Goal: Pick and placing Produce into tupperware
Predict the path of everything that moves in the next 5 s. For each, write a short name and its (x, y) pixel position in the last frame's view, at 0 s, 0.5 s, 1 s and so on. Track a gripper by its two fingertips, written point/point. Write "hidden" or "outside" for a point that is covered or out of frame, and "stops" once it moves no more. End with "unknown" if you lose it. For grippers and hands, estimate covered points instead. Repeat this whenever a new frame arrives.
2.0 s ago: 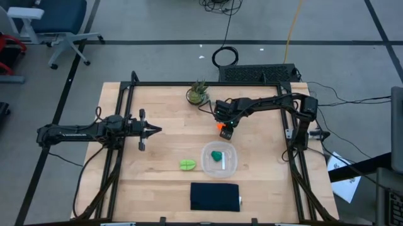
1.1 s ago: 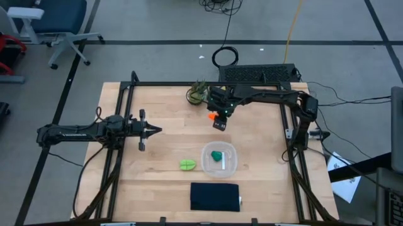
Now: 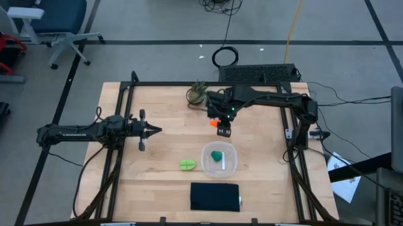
orange toy carrot: (218, 123) (215, 141) (217, 156) (217, 159) (217, 162) (218, 164) stops
robot's right gripper: (220, 128)/(221, 122) (218, 147)/(218, 140) (219, 161)/(219, 154) (220, 166)/(220, 159) (222, 167)/(221, 160) (220, 168)/(219, 162) (219, 169)/(218, 162) (218, 170)/(217, 163) (218, 171)/(217, 164) (220, 171)/(218, 164) (221, 171)/(221, 164)

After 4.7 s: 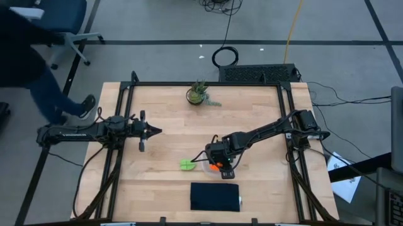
robot's right gripper: (220, 171)/(219, 164) (221, 171)/(220, 164) (220, 171)/(220, 164) (220, 171)/(220, 164) (220, 172)/(219, 163) (220, 172)/(219, 162) (217, 158)/(217, 151) (212, 142)/(212, 142) (228, 133)/(228, 133) (244, 125)/(244, 125) (246, 126)/(246, 126)

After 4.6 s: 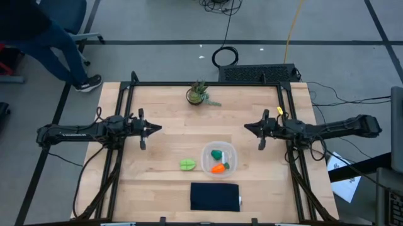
robot's left gripper: (162, 127)/(162, 128) (162, 128)/(162, 129) (162, 129)/(162, 130) (166, 126)/(166, 128) (176, 144)/(176, 145) (181, 149)/(181, 150) (182, 151)/(180, 160) (186, 152)/(183, 168) (185, 157)/(184, 172) stops

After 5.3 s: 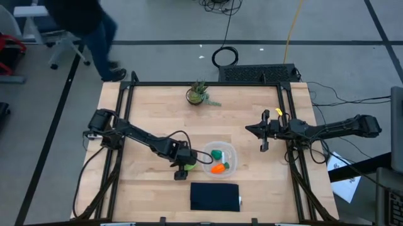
light green toy lettuce: (188, 164) (187, 163) (186, 162) (186, 161) (185, 158) (185, 153) (190, 147) (201, 146) (211, 150) (214, 160) (214, 162)
robot's left gripper: (190, 156)/(188, 172) (190, 157)/(189, 169) (187, 158)/(186, 168) (189, 157)/(187, 165) (189, 155)/(187, 164) (189, 147)/(188, 156) (197, 143)/(196, 153) (205, 141)/(204, 152) (216, 144)/(214, 155) (217, 156)/(214, 166) (217, 158)/(214, 168)

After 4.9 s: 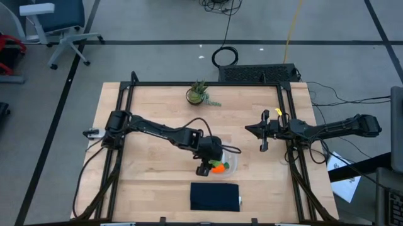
robot's left gripper: (218, 158)/(215, 168) (217, 158)/(214, 167) (216, 157)/(213, 167) (215, 157)/(212, 166) (215, 157)/(212, 166) (214, 158)/(211, 167) (215, 152)/(210, 165) (211, 145)/(208, 154) (203, 144)/(203, 144) (199, 145)/(199, 145) (198, 143)/(198, 143)
robot's right gripper: (245, 128)/(245, 128) (245, 128)/(245, 128) (245, 128)/(245, 128) (245, 128)/(245, 128) (245, 128)/(245, 128) (245, 129)/(245, 129) (245, 129)/(245, 129) (245, 129)/(245, 129) (244, 131)/(244, 131) (242, 140)/(242, 140) (243, 153)/(243, 153)

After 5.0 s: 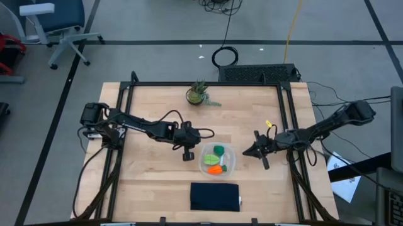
robot's left gripper: (198, 143)/(198, 143) (200, 146)/(200, 146) (201, 154)/(201, 154) (202, 158)/(202, 158) (203, 161)/(203, 161) (201, 150)/(201, 153) (194, 146)/(194, 146) (175, 138)/(175, 138) (170, 133)/(170, 133) (165, 131)/(165, 131) (159, 131)/(159, 131)
robot's right gripper: (243, 153)/(243, 153) (241, 156)/(241, 156) (239, 153)/(239, 153) (237, 151)/(237, 151) (237, 151)/(237, 151) (236, 147)/(236, 147) (237, 144)/(237, 144) (241, 136)/(241, 136) (243, 135)/(243, 135) stops

